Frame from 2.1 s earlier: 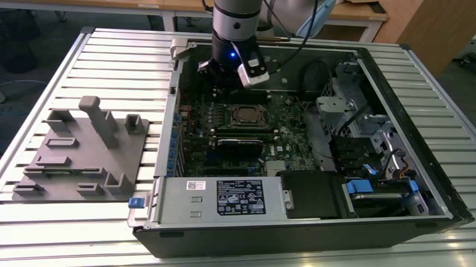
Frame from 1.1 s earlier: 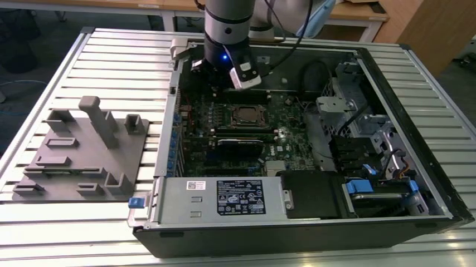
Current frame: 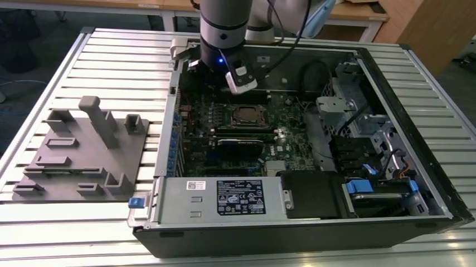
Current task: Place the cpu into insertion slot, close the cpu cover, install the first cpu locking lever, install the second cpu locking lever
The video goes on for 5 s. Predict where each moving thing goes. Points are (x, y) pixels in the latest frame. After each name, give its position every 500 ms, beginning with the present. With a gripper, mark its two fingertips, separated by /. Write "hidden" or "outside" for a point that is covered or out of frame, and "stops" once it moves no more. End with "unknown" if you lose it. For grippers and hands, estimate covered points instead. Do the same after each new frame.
metal cpu locking lever: (226, 99) (226, 99) (226, 99) (226, 99) (226, 99) (226, 99) (229, 98) (233, 98) (239, 98) stops
gripper: (218, 98)/(218, 98) (216, 97)/(216, 97) (216, 97)/(216, 97) (215, 97)/(215, 97) (215, 95)/(215, 95) (217, 94)/(217, 94) (221, 94)/(221, 93) (228, 94)/(228, 94) (232, 94)/(232, 94) stops

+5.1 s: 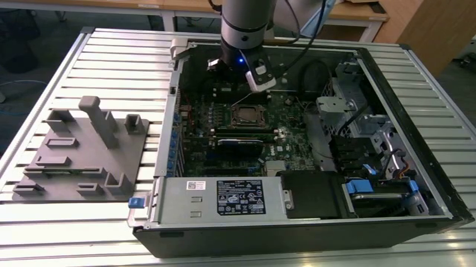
gripper: (234, 95)/(234, 95) (236, 95)/(236, 95) (238, 97)/(238, 97) (241, 97)/(241, 97) (244, 98)/(244, 98) (244, 98)/(244, 98) (245, 98)/(245, 98) (246, 98)/(246, 98) (246, 99)/(246, 99) stops

